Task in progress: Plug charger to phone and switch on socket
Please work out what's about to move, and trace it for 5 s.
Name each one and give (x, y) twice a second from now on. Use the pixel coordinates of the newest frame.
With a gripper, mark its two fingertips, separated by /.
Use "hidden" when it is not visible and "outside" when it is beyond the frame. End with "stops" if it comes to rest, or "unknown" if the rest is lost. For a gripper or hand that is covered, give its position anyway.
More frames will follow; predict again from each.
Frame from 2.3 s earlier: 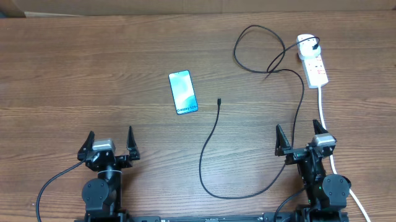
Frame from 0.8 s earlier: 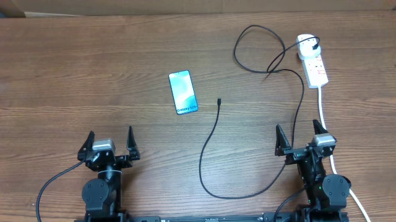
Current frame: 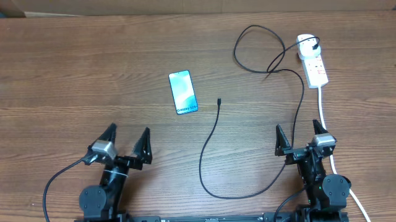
robot's left gripper: (117, 125)/(146, 129) (107, 117)/(141, 130) (118, 97)/(149, 100) (129, 86)/(159, 75) (159, 86)/(191, 76) (165, 93)/(192, 84) (169, 100)/(195, 93) (170, 98)/(195, 91) (172, 98)/(198, 92) (171, 98)/(195, 92) (171, 97)/(193, 92)

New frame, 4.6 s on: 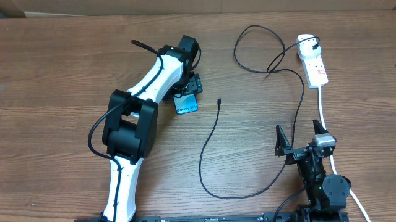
blue-screen Galaxy phone: (183, 92) (183, 92) (183, 92) (183, 92) (184, 92) (184, 93) (184, 93) (185, 96) (186, 99) (187, 100) (191, 98)
robot's left gripper: (171, 97)/(194, 92) (172, 97)/(193, 92) (173, 97)/(193, 92) (173, 97)/(194, 92) (173, 98)/(194, 93) (173, 98)/(194, 93) (174, 98)/(193, 94) (175, 101)/(194, 96) (178, 104)/(196, 99) (178, 104)/(196, 99) (184, 103)/(201, 95)

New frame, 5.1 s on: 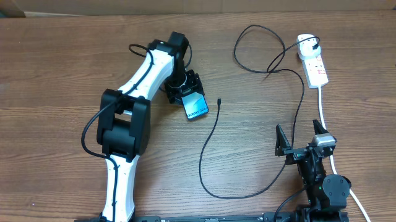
blue-screen Galaxy phone: (192, 97) (200, 89) (209, 81) (214, 77) (214, 76) (215, 75) (215, 73) (216, 72) (218, 57) stops
robot's left gripper: (184, 102)/(201, 94) (195, 97)/(208, 84) (208, 87)/(216, 72) (211, 85)/(217, 69) (212, 84)/(218, 67) (214, 82)/(217, 65) (214, 82)/(217, 63) (214, 81)/(218, 59) (216, 67)/(220, 45) stops
robot's right gripper: (280, 126)/(313, 121) (280, 126)/(313, 121) (280, 126)/(313, 121) (265, 136)/(296, 118) (264, 149)/(288, 122) (265, 121)/(287, 109) (272, 114)/(297, 120) (268, 117)/(292, 125) stops

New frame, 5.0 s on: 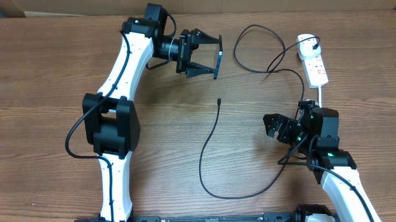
blue-screen Galaxy phone: (218, 57) (218, 57) (218, 57) (218, 57) (217, 59) (216, 60) (218, 66) (225, 77) (232, 86) (235, 91) (238, 93)
robot's left gripper: (216, 67)/(220, 44) (216, 67)/(220, 44) (216, 67)/(220, 44) (216, 67)/(220, 44) (216, 67)/(220, 44) (214, 70)/(219, 48) (213, 76)/(222, 57) (222, 87)/(235, 69) (228, 93)/(242, 77) (230, 98)/(246, 83) (233, 100)/(248, 85)
robot's right gripper: (266, 118)/(290, 125) (266, 118)/(290, 125) (266, 118)/(290, 125) (266, 118)/(290, 125) (266, 118)/(290, 125) (251, 118)/(269, 120) (249, 107)/(261, 108) (237, 99)/(250, 102) (240, 95)/(256, 103) (242, 98)/(253, 107) (244, 97)/(253, 104)

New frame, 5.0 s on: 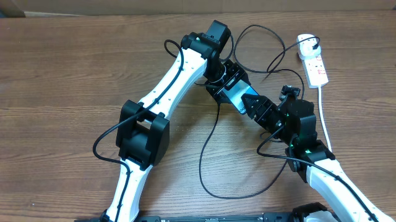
blue-screen Galaxy phone: (238, 93) (239, 93) (241, 96) (241, 96) (243, 97) (243, 97) (243, 97) (245, 96) (248, 88) (251, 73) (254, 63)
robot's left gripper: (233, 100)/(248, 85) (235, 101)/(250, 85) (237, 103)/(252, 88) (237, 103)/(252, 88) (238, 105)/(254, 89) (238, 105)/(254, 89) (238, 105)/(255, 89) (235, 103)/(259, 84) (209, 77)/(229, 57) (209, 59)/(220, 41) (231, 56)/(240, 44)
robot's right gripper: (244, 97)/(253, 104) (246, 99)/(253, 105) (248, 100)/(252, 104) (248, 101)/(252, 104) (249, 102)/(251, 104) (249, 103)/(251, 104) (250, 103)/(251, 104) (251, 104)/(251, 104) (261, 96)/(261, 96) (256, 83)/(256, 83) (260, 74)/(260, 74)

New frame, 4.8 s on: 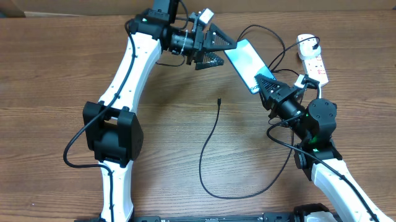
blue-screen Galaxy phone: (250, 66) (259, 58) (263, 53) (262, 51) (263, 50) (261, 50) (260, 50) (258, 49) (251, 49) (227, 53) (204, 56)
robot's left gripper: (223, 60)/(234, 45) (237, 51)/(246, 39) (248, 46)/(255, 37) (253, 42)/(256, 37) (253, 42)/(256, 37) (256, 43)/(259, 39) (257, 42)/(258, 40) (257, 41)/(257, 40) (240, 38)/(240, 38) (213, 39)/(213, 39) (197, 40)/(197, 40)
robot's right gripper: (258, 78)/(258, 78) (265, 70)/(265, 70) (267, 66)/(267, 66) (264, 66)/(264, 66) (264, 66)/(264, 66) (264, 65)/(264, 65) (262, 66)/(262, 66) (264, 62)/(257, 71) (259, 65)/(254, 81) (245, 95)/(258, 112) (242, 108)/(260, 118)

